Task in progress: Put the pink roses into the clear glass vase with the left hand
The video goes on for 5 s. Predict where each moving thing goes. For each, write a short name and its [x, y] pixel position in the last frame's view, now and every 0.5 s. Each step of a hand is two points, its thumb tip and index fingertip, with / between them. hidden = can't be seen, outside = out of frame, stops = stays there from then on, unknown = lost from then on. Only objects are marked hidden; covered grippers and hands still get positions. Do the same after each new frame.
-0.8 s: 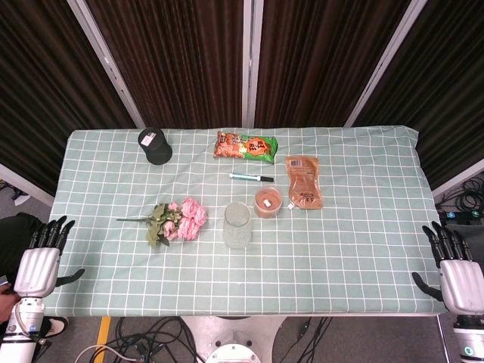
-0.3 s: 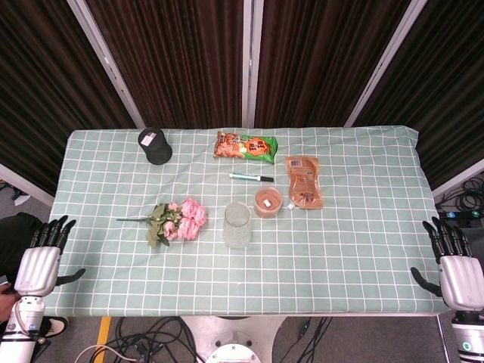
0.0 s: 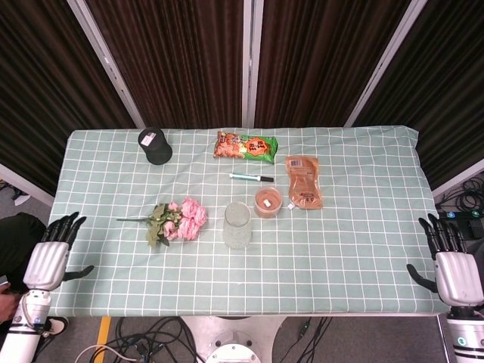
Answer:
pink rose bouquet: [175, 222] [175, 222] [175, 222] [175, 222] [175, 222] [175, 222] [170, 223] [157, 218] [140, 199] [139, 175] [149, 159]
left robot hand: [93, 267]/[85, 217] [120, 260]/[121, 211] [145, 248]/[149, 201] [164, 244]/[170, 198] [172, 242]/[179, 198] [176, 241]/[181, 202] [169, 237]/[175, 206] [156, 229]/[159, 200] [140, 210]/[137, 178] [133, 191]/[126, 154] [142, 180]/[132, 150]
right robot hand: [408, 265]/[420, 219] [402, 262]/[410, 215] [399, 258]/[405, 211] [400, 257]/[406, 210] [400, 255]/[407, 209] [404, 255]/[412, 209] [406, 256]/[415, 210] [407, 260]/[416, 214] [410, 269]/[418, 223] [414, 276]/[422, 231] [416, 276]/[425, 231]

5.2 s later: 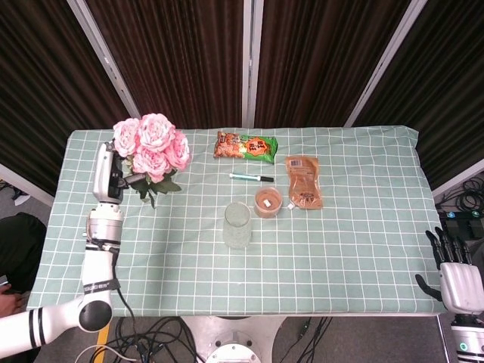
pink rose bouquet: [151, 154] [152, 144] [172, 148] [196, 160] [202, 165] [214, 175] [222, 190] [235, 195] [228, 197] [223, 200] [222, 200]
left robot hand: [144, 175]/[134, 149] [152, 170]/[143, 146] [172, 174]/[168, 150] [194, 182]/[190, 158] [200, 188]/[196, 164] [210, 197]/[205, 172] [217, 207]/[212, 182] [225, 219]/[218, 188] [222, 223]/[211, 182] [214, 222]/[200, 177] [178, 205]/[170, 165]

